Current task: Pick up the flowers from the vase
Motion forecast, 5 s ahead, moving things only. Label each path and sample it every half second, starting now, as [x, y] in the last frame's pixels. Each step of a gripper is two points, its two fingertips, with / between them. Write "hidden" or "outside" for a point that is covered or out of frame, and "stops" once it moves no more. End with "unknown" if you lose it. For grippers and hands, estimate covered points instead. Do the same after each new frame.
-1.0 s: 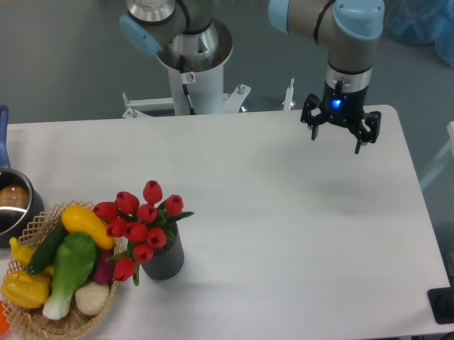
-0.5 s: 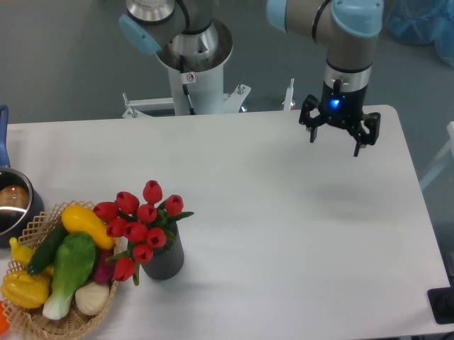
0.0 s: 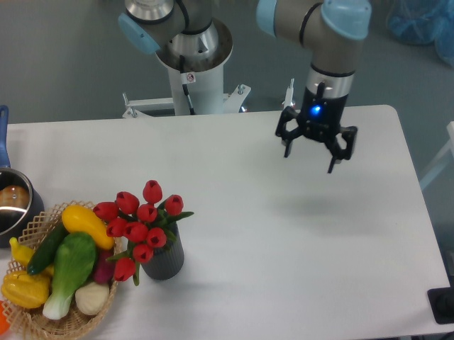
red tulip bouquet: [142, 229] [142, 229] [142, 229] [142, 229] [135, 230] [129, 231] [129, 234] [134, 228] [160, 200] [193, 169] [239, 159]
gripper: [329, 169]/[288, 156] [280, 191]/[241, 171] [237, 210]/[200, 180] [204, 224]/[172, 189] [181, 235]/[154, 200] [149, 228]/[137, 211] [146, 220]/[145, 219] [149, 217]/[149, 217] [168, 192]/[168, 192] [191, 165]/[191, 165] [230, 149]/[230, 149]

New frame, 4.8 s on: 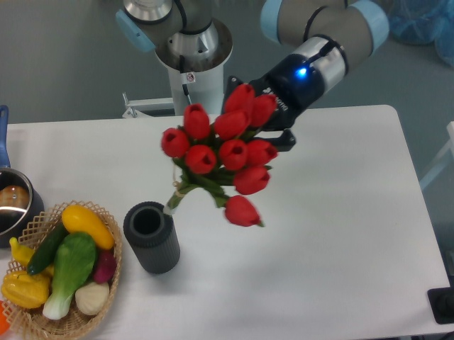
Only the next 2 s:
red tulip bouquet: [221, 152] [275, 173] [303, 185] [331, 197] [359, 210]
gripper: [213, 150]/[213, 150] [273, 171]/[271, 170] [313, 183]/[313, 183] [343, 187]/[343, 187] [363, 184]/[363, 184]

